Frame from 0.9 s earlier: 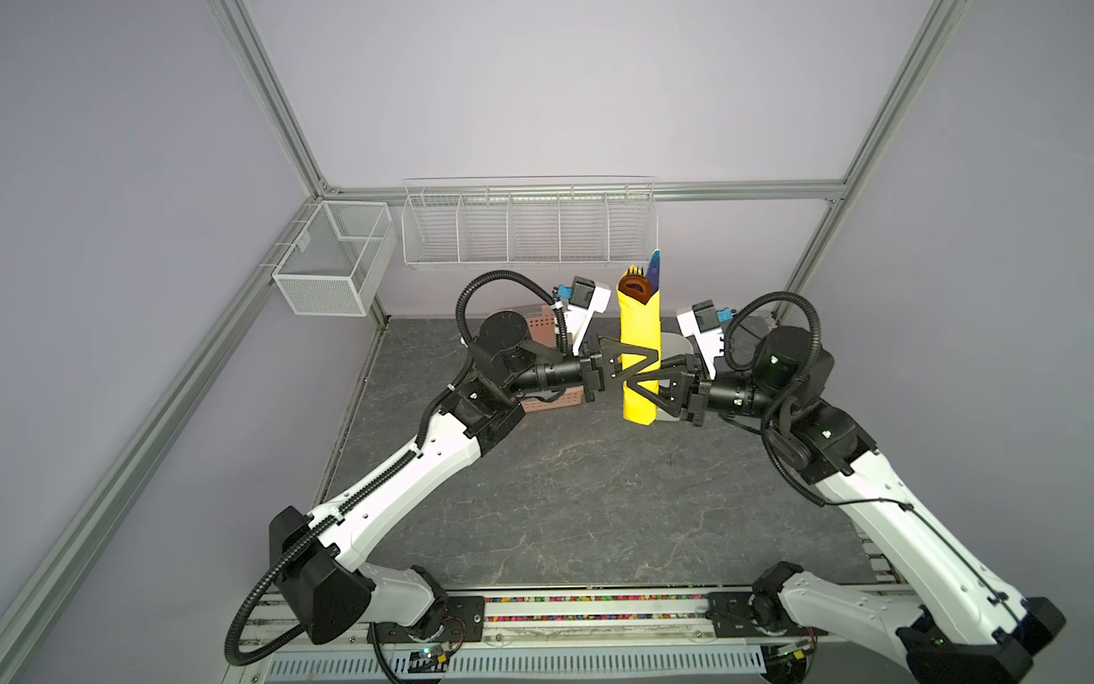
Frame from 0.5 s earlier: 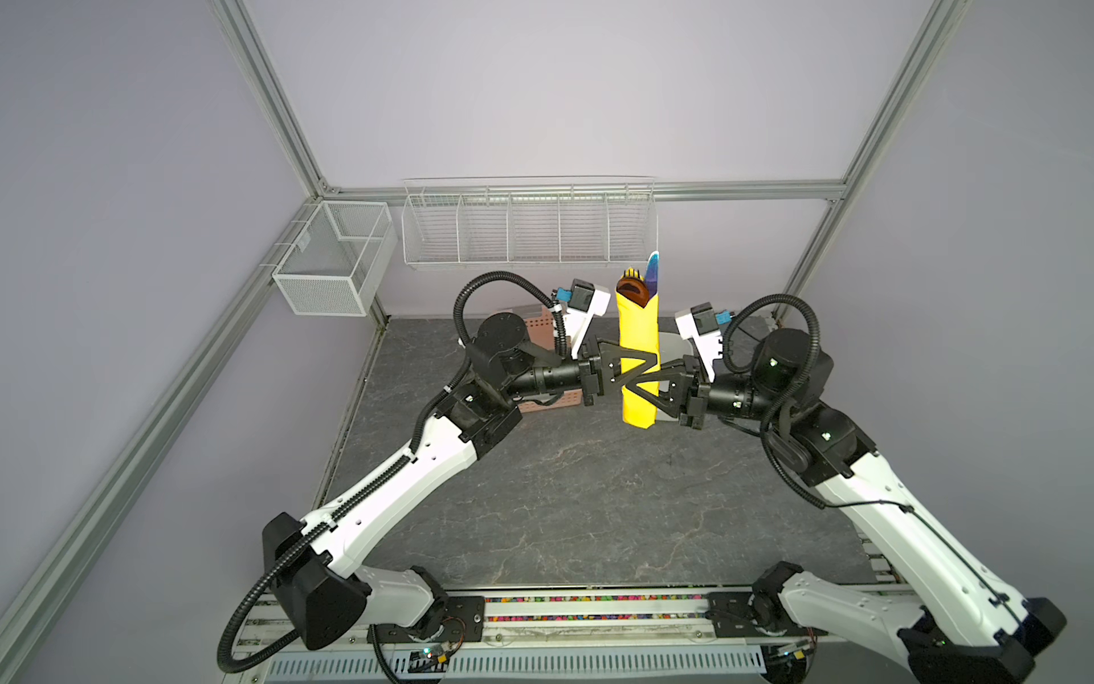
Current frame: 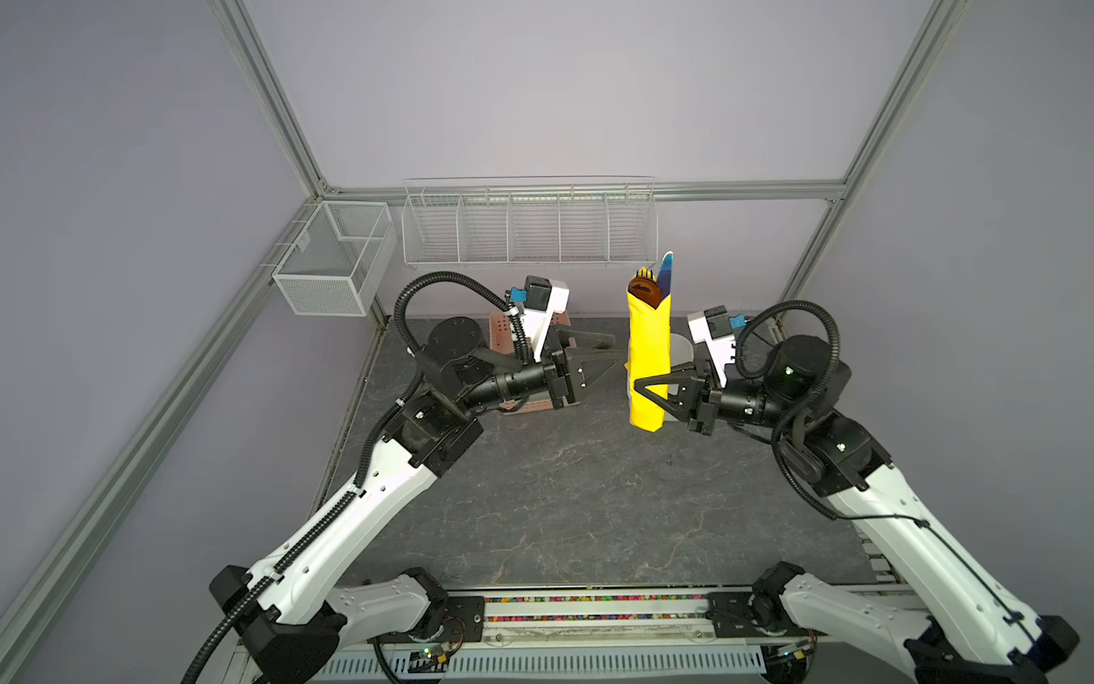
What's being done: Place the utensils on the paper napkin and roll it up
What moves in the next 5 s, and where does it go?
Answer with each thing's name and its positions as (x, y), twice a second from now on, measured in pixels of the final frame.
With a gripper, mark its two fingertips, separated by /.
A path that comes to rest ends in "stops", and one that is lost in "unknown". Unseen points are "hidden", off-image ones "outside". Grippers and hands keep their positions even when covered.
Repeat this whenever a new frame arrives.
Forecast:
yellow napkin roll with utensils: (648, 349) (648, 349) (648, 349) (645, 350) (644, 351) (642, 351) (632, 354) (610, 360) (573, 365) (555, 358) (550, 361)
robot's left gripper: (614, 340)/(624, 356) (629, 353)/(637, 369) (634, 360)/(639, 370) (640, 363)/(643, 368) (641, 366)/(641, 367) (640, 366)/(640, 367) (634, 365)/(634, 366) (607, 370)/(608, 370) (567, 375)/(568, 376) (551, 368)/(552, 368) (549, 370)/(550, 370)
robot's right gripper: (634, 383)/(634, 381) (633, 385)/(633, 382) (632, 384)/(633, 382) (630, 384)/(631, 382) (630, 385)/(631, 383) (631, 386)/(632, 380) (644, 391)/(647, 378) (683, 389)/(694, 380) (674, 394)/(687, 387) stops

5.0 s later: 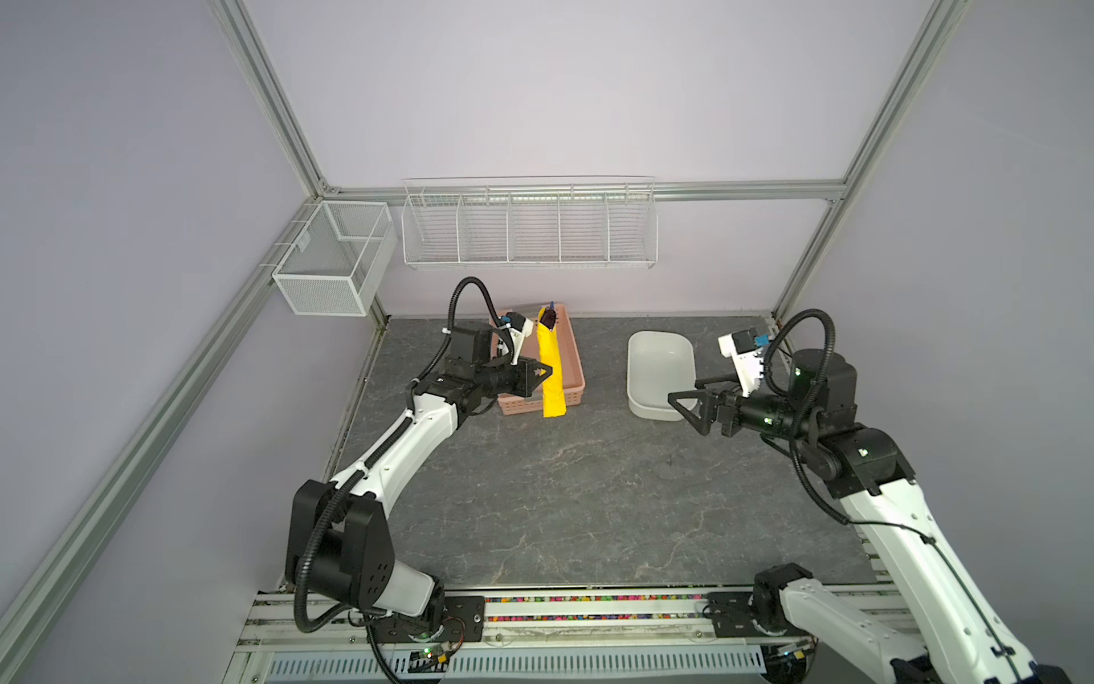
robot's left gripper: (549, 370)/(550, 370) (547, 361)/(548, 361) (546, 349)/(547, 348) (550, 357)/(551, 356) (558, 365)/(558, 365) (559, 369)/(560, 368) (545, 367)/(555, 362) (525, 369)/(548, 354) (504, 368)/(531, 353) (438, 401)/(477, 390) (405, 425)/(446, 414)
robot's right gripper: (669, 397)/(695, 384) (669, 398)/(695, 386) (668, 397)/(695, 385) (666, 398)/(692, 386) (666, 397)/(692, 386) (667, 397)/(693, 385) (667, 397)/(693, 385) (669, 396)/(695, 384) (678, 389)/(707, 382) (716, 398)/(756, 405) (720, 421)/(757, 426)

